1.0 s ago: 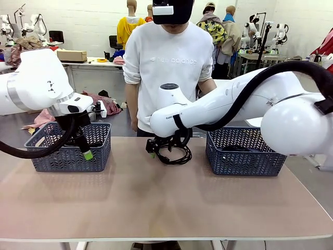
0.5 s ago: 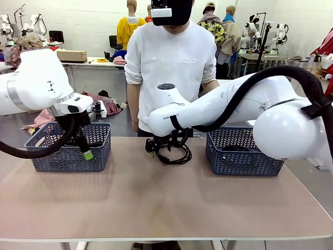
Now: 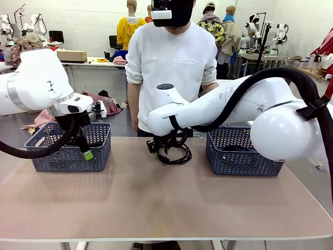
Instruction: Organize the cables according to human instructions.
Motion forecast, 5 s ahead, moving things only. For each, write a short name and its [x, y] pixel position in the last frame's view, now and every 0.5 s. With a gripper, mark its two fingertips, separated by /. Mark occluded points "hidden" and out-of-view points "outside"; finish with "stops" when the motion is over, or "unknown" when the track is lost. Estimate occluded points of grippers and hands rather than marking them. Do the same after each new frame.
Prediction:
coiled black cable: [174, 154] [175, 153] [176, 153] [174, 144] [177, 127] [190, 110] [212, 107] [232, 113] [242, 122] [244, 127] [242, 133]
robot's right gripper: [166, 154]/[158, 157] [162, 156]/[161, 156] [163, 156]/[161, 156] [162, 146]/[160, 147] [167, 131]/[165, 132] [190, 113]/[189, 114] [216, 112]/[216, 113] [238, 119]/[238, 120] [245, 128]/[245, 129] [245, 134]/[246, 135] [245, 133]/[245, 138]

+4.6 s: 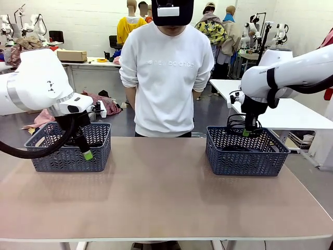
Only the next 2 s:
coiled black cable: [244, 128] [241, 135] [239, 142] stops

